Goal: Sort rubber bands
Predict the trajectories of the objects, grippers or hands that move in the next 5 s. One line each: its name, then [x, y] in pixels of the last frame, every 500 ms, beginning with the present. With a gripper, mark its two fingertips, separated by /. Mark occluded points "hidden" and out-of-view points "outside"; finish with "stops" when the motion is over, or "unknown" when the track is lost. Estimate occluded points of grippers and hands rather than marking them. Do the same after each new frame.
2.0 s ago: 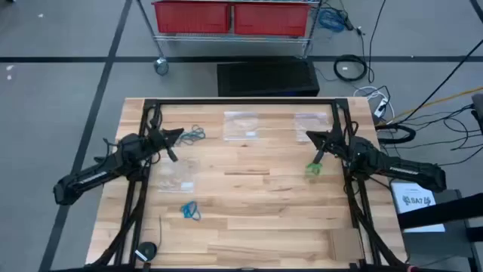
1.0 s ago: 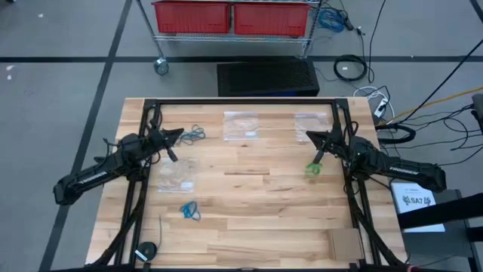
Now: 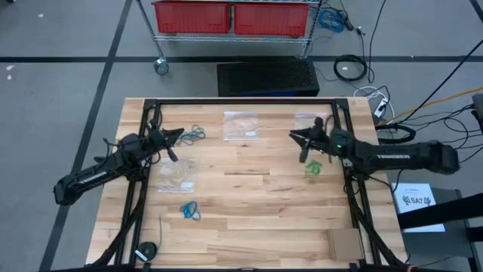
clear zip bag: [241, 125] [241, 125] [241, 125] [241, 125] [243, 126] [240, 133] [233, 139] stops
robot's left gripper: [185, 130]/[185, 131] [185, 130]/[185, 130] [185, 130]/[185, 130] [186, 132]/[186, 132] [186, 132]/[186, 132] [189, 136]/[189, 137] [200, 136]/[201, 143] [217, 136]/[217, 143] [218, 140]/[218, 140] stops
robot's right gripper: [289, 134]/[290, 131] [257, 137]/[259, 132] [242, 143]/[243, 138] [242, 140]/[244, 133] [247, 136]/[247, 135] [242, 136]/[242, 136] [237, 141]/[237, 141] [237, 141]/[237, 141] [237, 141]/[237, 140] [221, 143]/[222, 136] [218, 139]/[218, 137]

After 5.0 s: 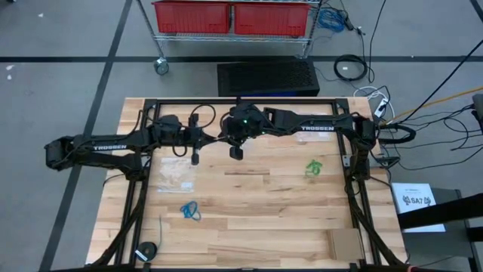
clear zip bag: [230, 141] [229, 141] [231, 141] [234, 142] [234, 146] [234, 150] [237, 142] stops
robot's right gripper: [218, 139]/[218, 137] [218, 138]/[218, 136] [227, 142]/[227, 141] [243, 141]/[243, 141] [257, 140]/[257, 138] [244, 131]/[244, 127] [261, 122]/[263, 114] [235, 127]/[235, 127] [231, 133]/[231, 133] [232, 134]/[232, 134] [226, 131]/[227, 126]

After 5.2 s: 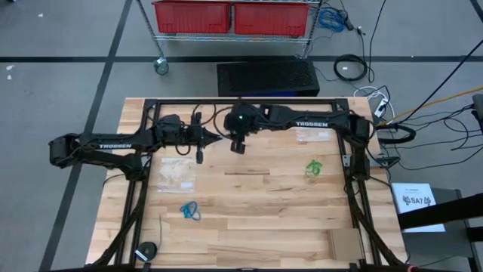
clear zip bag: [236, 142] [237, 142] [237, 143] [239, 143] [242, 145] stops
green rubber band: [313, 168] [313, 168] [313, 168] [313, 168] [313, 168] [313, 168] [313, 168] [313, 168] hidden hidden [253, 131]
green rubber band: [314, 167] [314, 167] [314, 167] [314, 167] [314, 167] [314, 167] [314, 167] hidden hidden [290, 168] [290, 168]
robot's right gripper: [225, 136]/[226, 131] [222, 144]/[222, 144] [220, 140]/[221, 136] [230, 146]/[232, 135] [265, 144]/[267, 132] [302, 166]/[309, 159] [311, 166]/[316, 161] [313, 165]/[314, 163] [312, 164]/[312, 164] [297, 151]/[297, 151] [266, 132]/[266, 132]

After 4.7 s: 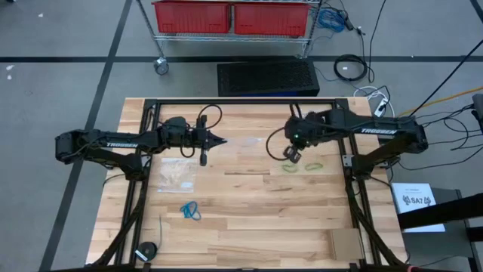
green rubber band: hidden [253, 131] [248, 133] [243, 136] stops
robot's right gripper: [291, 140]/[291, 140] [255, 131]/[255, 131] [244, 137]/[244, 137] [242, 137]/[242, 137] [248, 143]/[249, 136] [273, 159]/[275, 153] [286, 180]/[289, 174] [286, 174]/[289, 167] [264, 165]/[264, 164] [255, 130]/[255, 130] [258, 127]/[258, 127]

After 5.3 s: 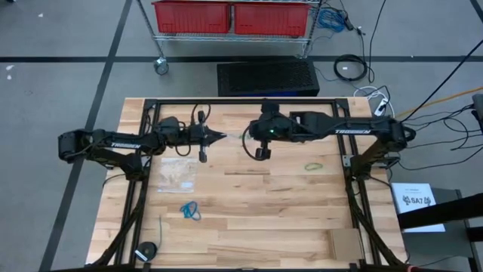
green rubber band: hidden [241, 126] [240, 128] [239, 127] [236, 128] hidden [242, 140] hidden hidden hidden [241, 138]
robot's right gripper: [250, 130]/[250, 130] [241, 130]/[241, 130] [239, 129]/[239, 129] [238, 126]/[238, 126] [236, 130]/[236, 130] [241, 133]/[241, 133] [240, 139]/[240, 134] [241, 138]/[242, 133] [244, 138]/[244, 137] [243, 139]/[244, 133] [266, 147]/[267, 137]

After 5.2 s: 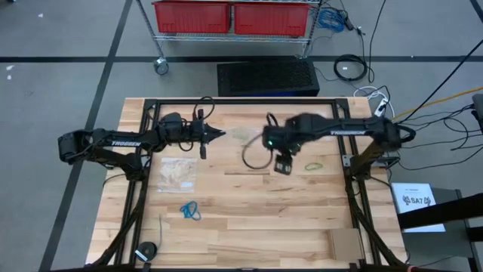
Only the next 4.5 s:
green rubber band: [313, 166] hidden hidden hidden hidden hidden [235, 126] [235, 127] [235, 131] [235, 131]
robot's right gripper: [280, 161]/[282, 151] [309, 178]/[312, 169] [307, 169]/[312, 157] [308, 172]/[310, 166] [278, 166]/[278, 166] [246, 130]/[246, 130] [233, 123]/[233, 123] [235, 129]/[235, 129] stops

